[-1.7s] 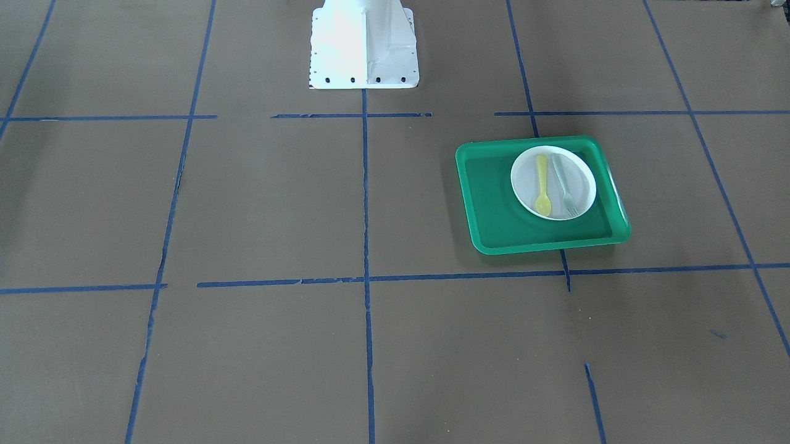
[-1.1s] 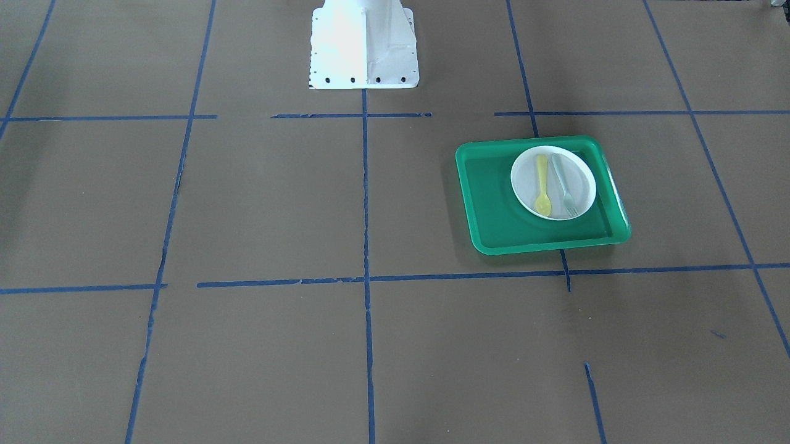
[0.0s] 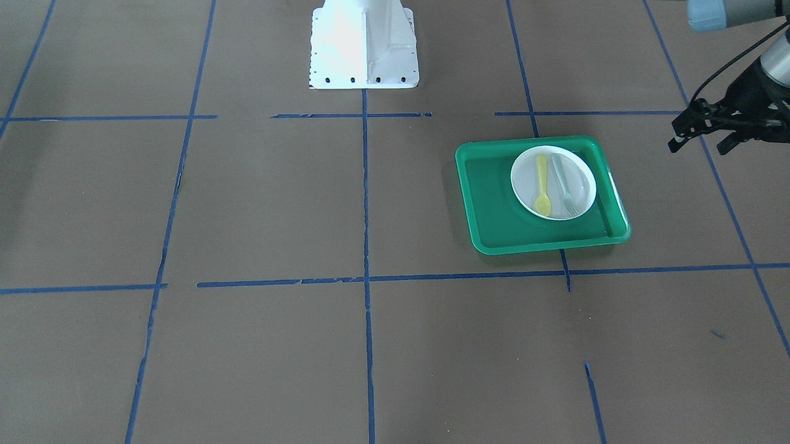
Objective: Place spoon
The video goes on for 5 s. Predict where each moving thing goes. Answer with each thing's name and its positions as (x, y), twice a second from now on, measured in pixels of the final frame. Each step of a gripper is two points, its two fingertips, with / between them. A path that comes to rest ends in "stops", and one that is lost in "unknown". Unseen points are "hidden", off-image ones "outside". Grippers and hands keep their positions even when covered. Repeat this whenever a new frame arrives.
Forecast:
yellow plastic spoon: (543, 186) (543, 186) (543, 186) (543, 186) (543, 186) (543, 186) (545, 184) (549, 180) (553, 176) (523, 188) (505, 195)
robot's left gripper: (697, 155)/(651, 153) (610, 167)/(568, 168) (571, 185)/(535, 186) (559, 191)/(529, 191) (555, 191)/(529, 191) (552, 193)/(528, 193) (543, 193)/(536, 193) (549, 185)/(543, 185) (555, 177)/(548, 177) (518, 193)/(512, 194) (502, 201)/(496, 202)

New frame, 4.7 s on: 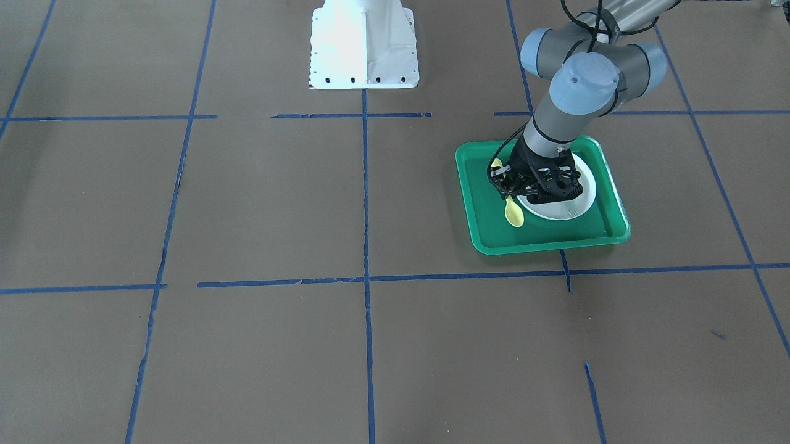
robot's left gripper: (508, 200)/(502, 200) (496, 201)/(490, 201) (498, 199)/(483, 199) (534, 187)/(491, 185) (617, 185)/(566, 176) (779, 187)/(721, 177) outside outside outside stops

